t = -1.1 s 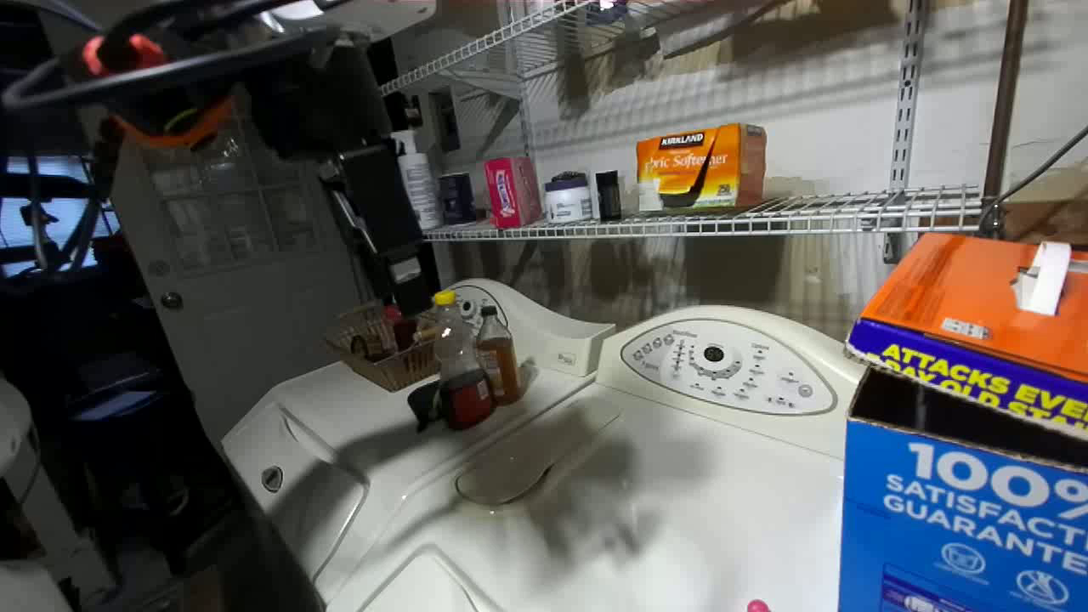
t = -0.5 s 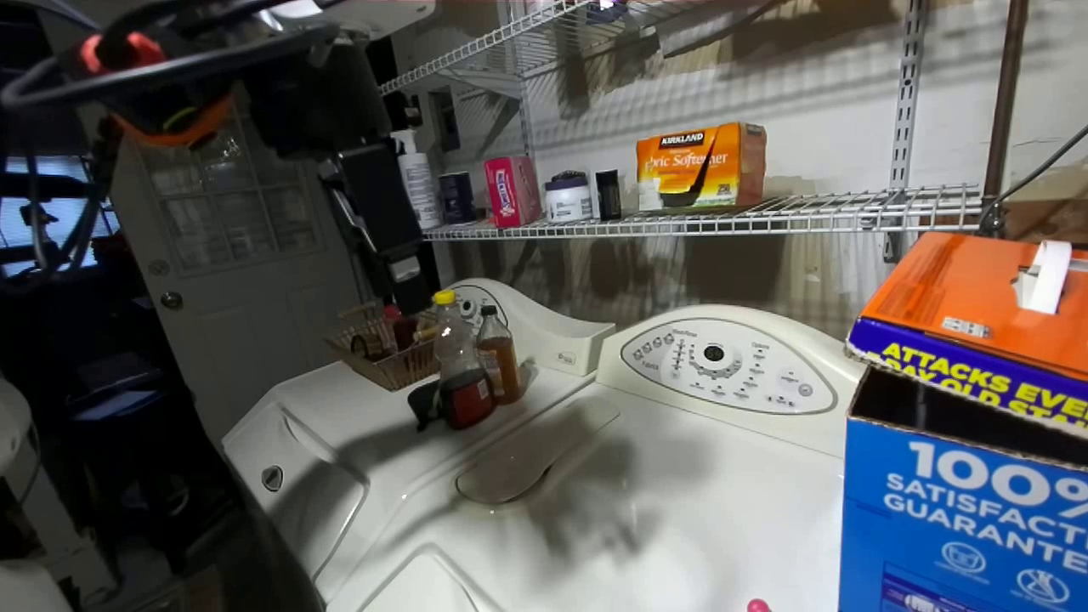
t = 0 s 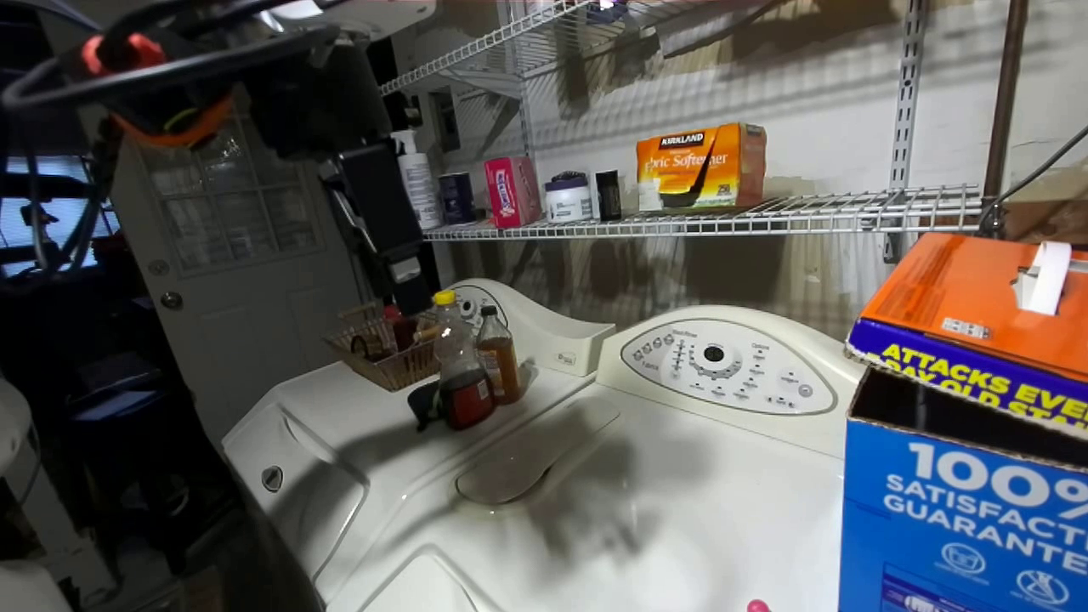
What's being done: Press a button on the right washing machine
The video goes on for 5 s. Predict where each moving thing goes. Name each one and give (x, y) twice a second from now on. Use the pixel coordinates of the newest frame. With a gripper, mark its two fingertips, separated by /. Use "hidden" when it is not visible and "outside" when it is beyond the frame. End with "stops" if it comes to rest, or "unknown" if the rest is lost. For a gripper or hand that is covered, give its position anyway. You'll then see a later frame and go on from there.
gripper: (419, 311)/(393, 295) (440, 295)/(402, 292) (523, 299)/(473, 298) (589, 317)/(548, 313) (627, 329)/(615, 327) (650, 344)/(649, 344) (666, 362)/(665, 362) (665, 360)/(665, 360) (662, 369)/(662, 369) (689, 379)/(688, 379) (711, 394)/(710, 394)

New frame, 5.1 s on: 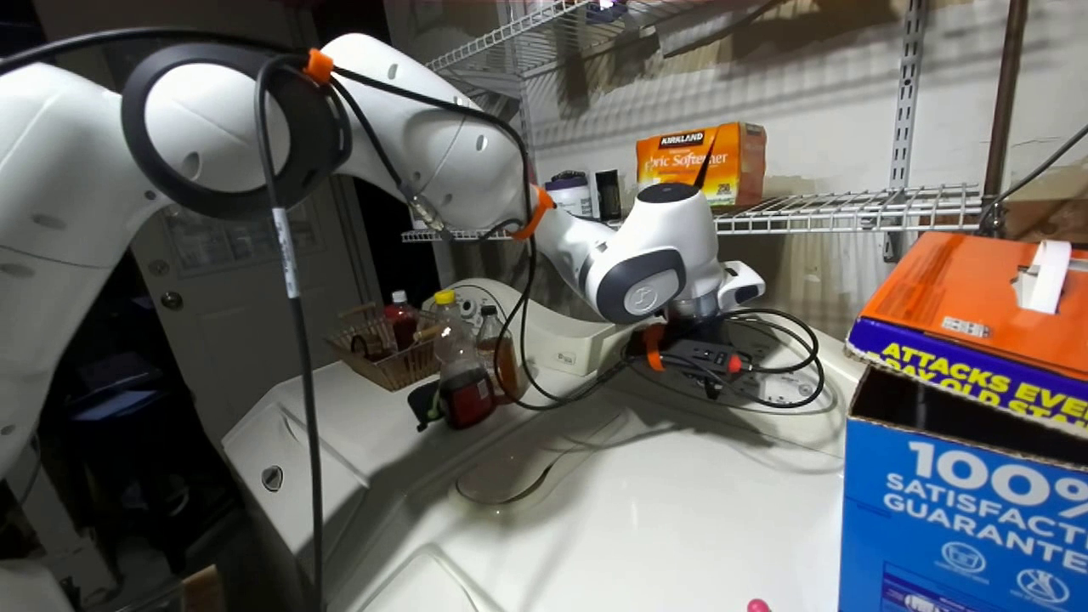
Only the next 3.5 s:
gripper: (715, 396)/(714, 396) (722, 400)/(721, 400) (721, 400)/(721, 400) (720, 400)/(719, 400) (718, 400)/(718, 399) (716, 402)/(715, 402) (702, 409)/(676, 398) (665, 392)/(615, 375)

